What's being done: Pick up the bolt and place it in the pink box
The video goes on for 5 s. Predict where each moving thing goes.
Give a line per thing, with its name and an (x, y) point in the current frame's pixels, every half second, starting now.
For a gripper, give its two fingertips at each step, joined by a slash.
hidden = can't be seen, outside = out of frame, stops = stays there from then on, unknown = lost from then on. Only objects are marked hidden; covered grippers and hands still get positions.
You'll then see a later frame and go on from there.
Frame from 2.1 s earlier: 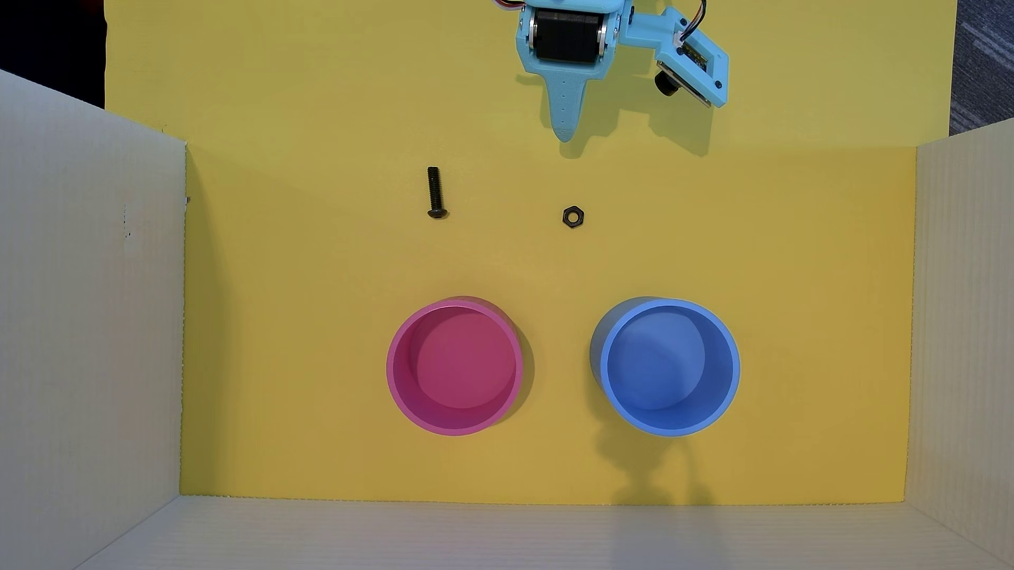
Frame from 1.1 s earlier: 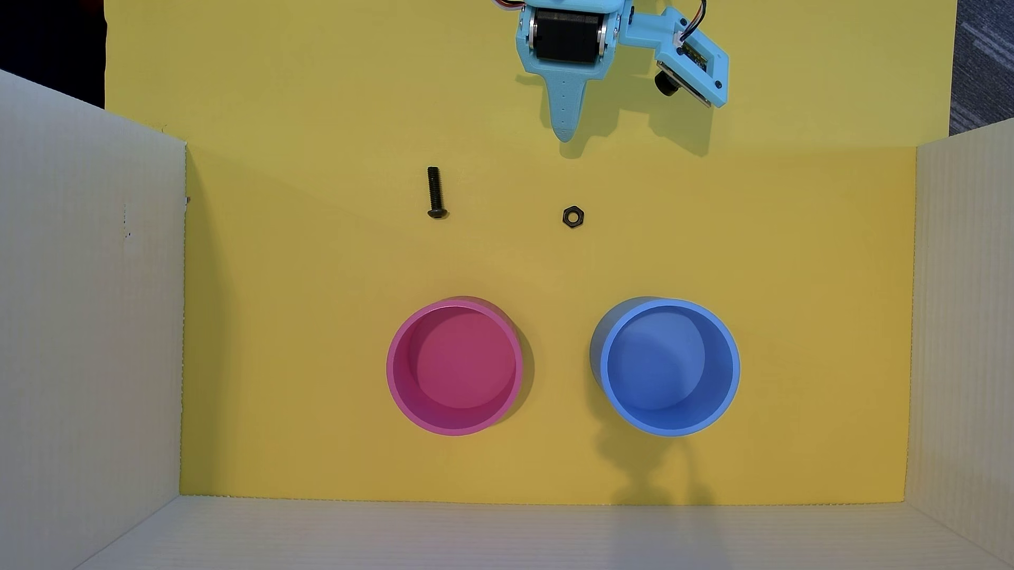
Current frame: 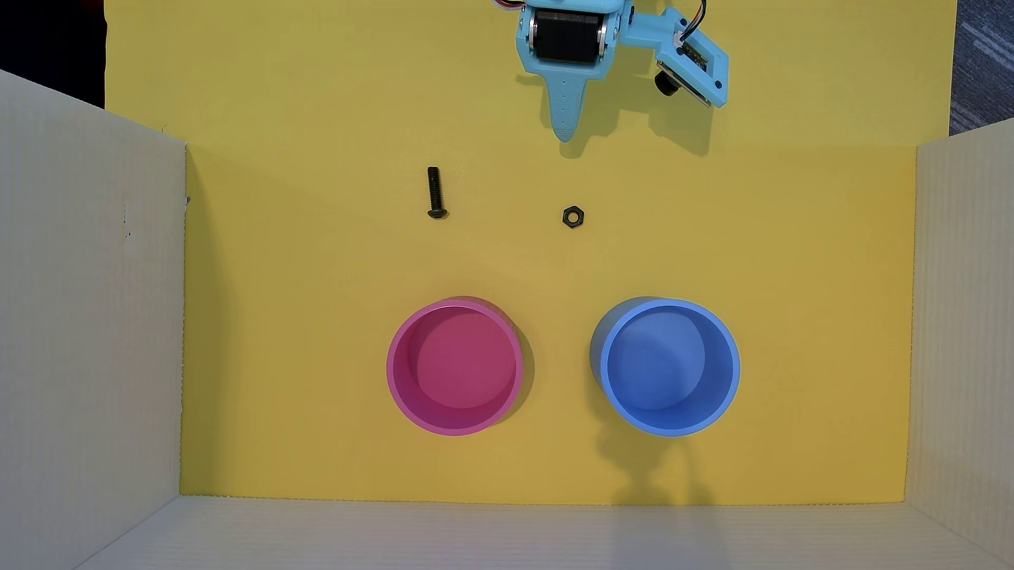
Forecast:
gripper: (564, 140)/(565, 139) (564, 140)/(565, 139) (564, 140)/(565, 139) (564, 140)/(565, 139) (567, 142)/(567, 141) (483, 143)/(483, 142) (352, 68)/(352, 68) (333, 95)/(334, 94) (349, 127)/(350, 126) (411, 179)/(411, 178) (444, 197)/(445, 196)

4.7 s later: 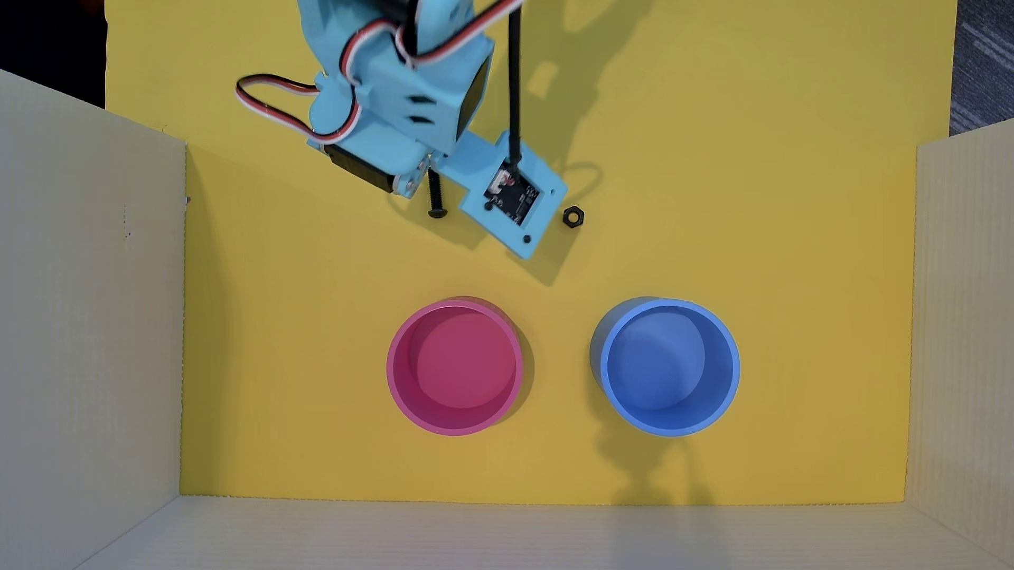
gripper: (409, 187)/(409, 185) (456, 214)/(456, 212) (451, 207)/(452, 205) (436, 200)/(451, 180) (441, 191)/(459, 167) (429, 199)/(434, 193) (421, 213)/(426, 207) (379, 272)/(385, 265) (425, 336)/(428, 328) (453, 376)/(455, 367) (475, 372)/(480, 352)

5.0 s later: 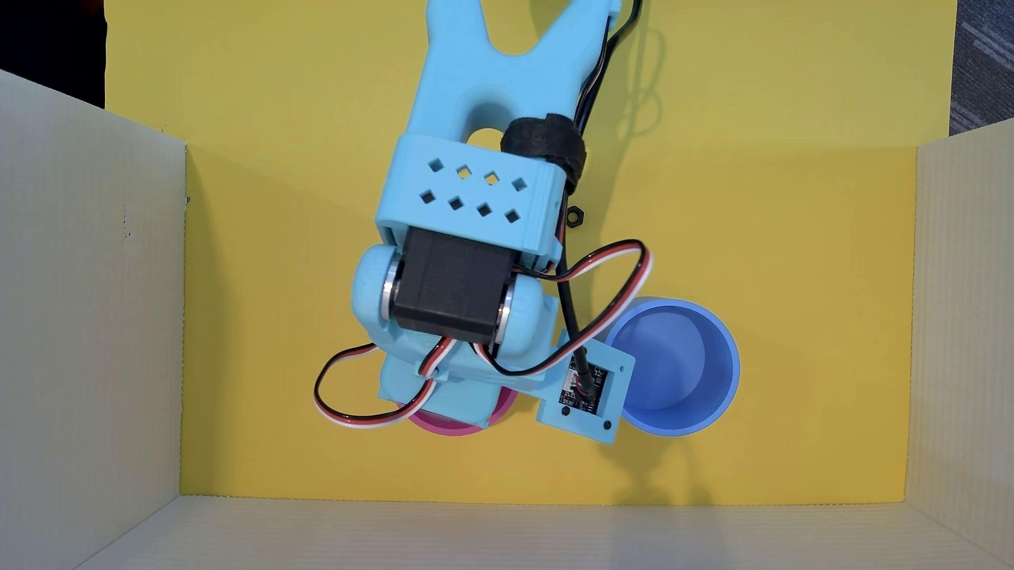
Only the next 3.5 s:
gripper: (475, 372)/(480, 352) (480, 371)/(481, 368) (483, 383)/(483, 383) (532, 325)/(532, 325) (552, 205)/(552, 205) (547, 144)/(547, 144) (541, 107)/(542, 106) (541, 100)/(541, 100)

